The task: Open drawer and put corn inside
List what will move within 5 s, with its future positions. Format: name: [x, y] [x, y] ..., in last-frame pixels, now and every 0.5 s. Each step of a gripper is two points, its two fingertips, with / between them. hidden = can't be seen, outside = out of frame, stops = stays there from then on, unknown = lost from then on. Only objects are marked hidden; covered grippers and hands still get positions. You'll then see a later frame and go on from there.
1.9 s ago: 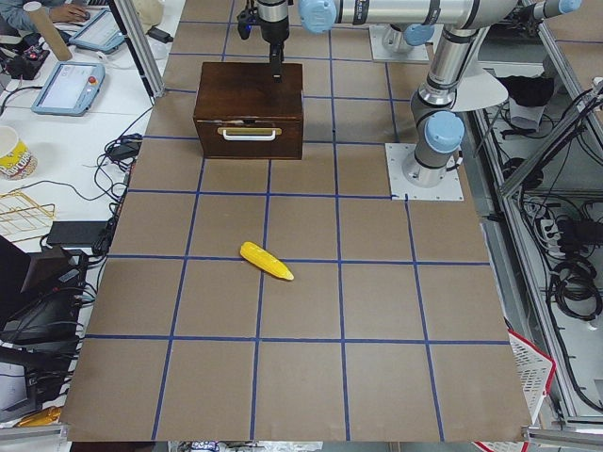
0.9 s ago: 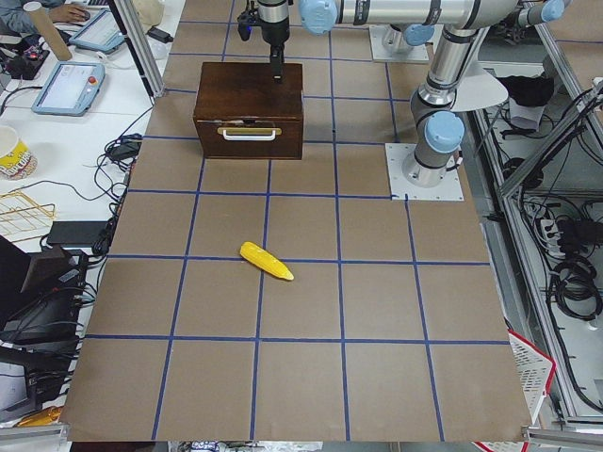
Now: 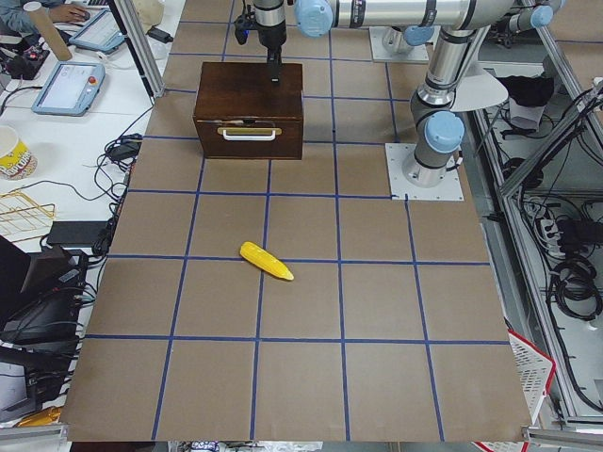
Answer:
robot's left gripper: [277, 86]/[279, 67] [270, 95]/[270, 74] [263, 103]/[261, 81] [252, 121]/[251, 96] [241, 144]/[244, 119] [241, 156]/[244, 131] [242, 157]/[244, 132] [247, 158]/[249, 133] [250, 161]/[253, 136] stops

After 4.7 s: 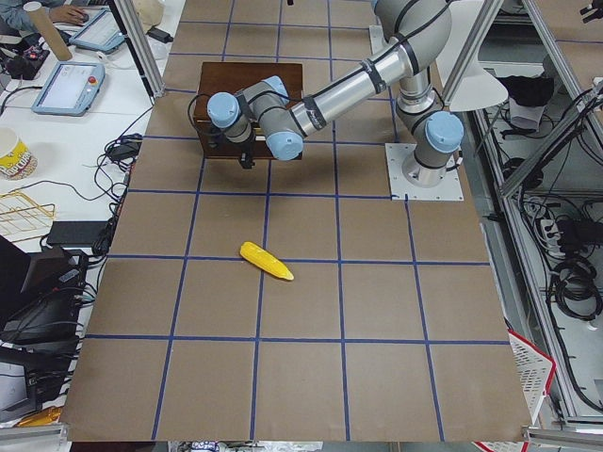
wooden drawer with white handle: [249, 124] [249, 126] [249, 128] [248, 132] [247, 139] [247, 145] [247, 149] [246, 151] stops
robot's left gripper: [253, 163]/[255, 139] [250, 165]/[252, 141] [248, 168]/[251, 143] [248, 174]/[251, 149] [248, 181]/[251, 156] [247, 189]/[250, 163] [247, 194]/[250, 168] [247, 199]/[249, 173] [245, 199]/[247, 173] [244, 203]/[246, 177] [242, 203]/[245, 177]

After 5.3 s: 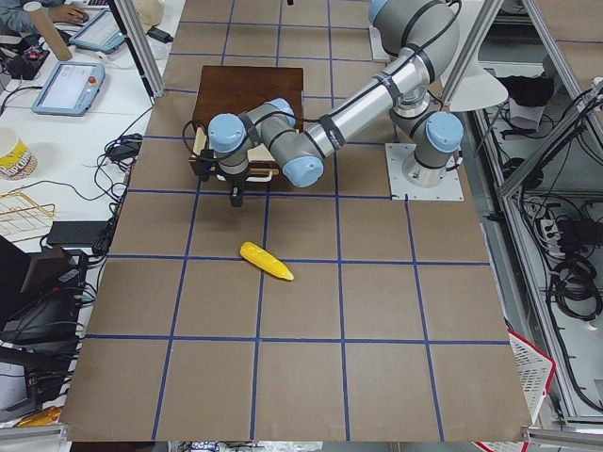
yellow corn cob: [267, 261] [267, 261] [267, 261] [267, 261] [267, 261] [267, 262] [265, 262] [258, 255] [247, 219] [237, 182] [232, 157]
robot's left gripper: [239, 203]/[242, 178] [239, 217]/[245, 191] [247, 239]/[261, 214] [257, 256]/[275, 233] [259, 267]/[277, 245] [260, 272]/[277, 251] [265, 267]/[272, 257] [258, 261]/[264, 252] [244, 238]/[248, 231] [237, 193]/[240, 186] [233, 153]/[235, 146]

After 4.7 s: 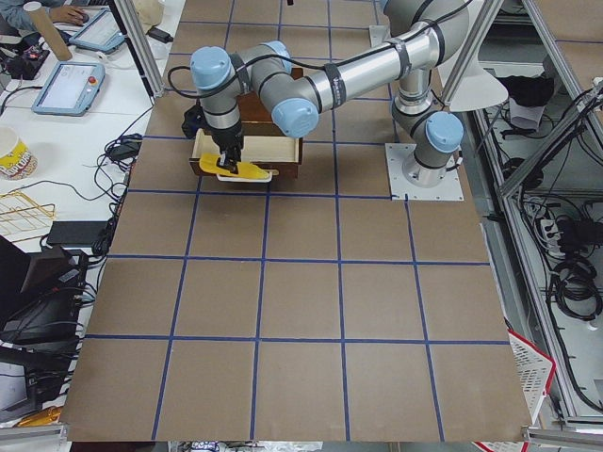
yellow corn cob: [233, 168] [232, 150] [232, 137] [235, 141] [239, 145] [239, 150] [239, 155] stops
robot's left gripper: [236, 176]/[238, 169] [233, 143]/[234, 137] [236, 141]/[237, 135] [242, 146]/[243, 140] [243, 150]/[243, 144] [242, 155]/[244, 140] [240, 153]/[243, 130] [235, 142]/[240, 118] [236, 114]/[242, 93] [249, 87]/[252, 67] [265, 82]/[268, 63]

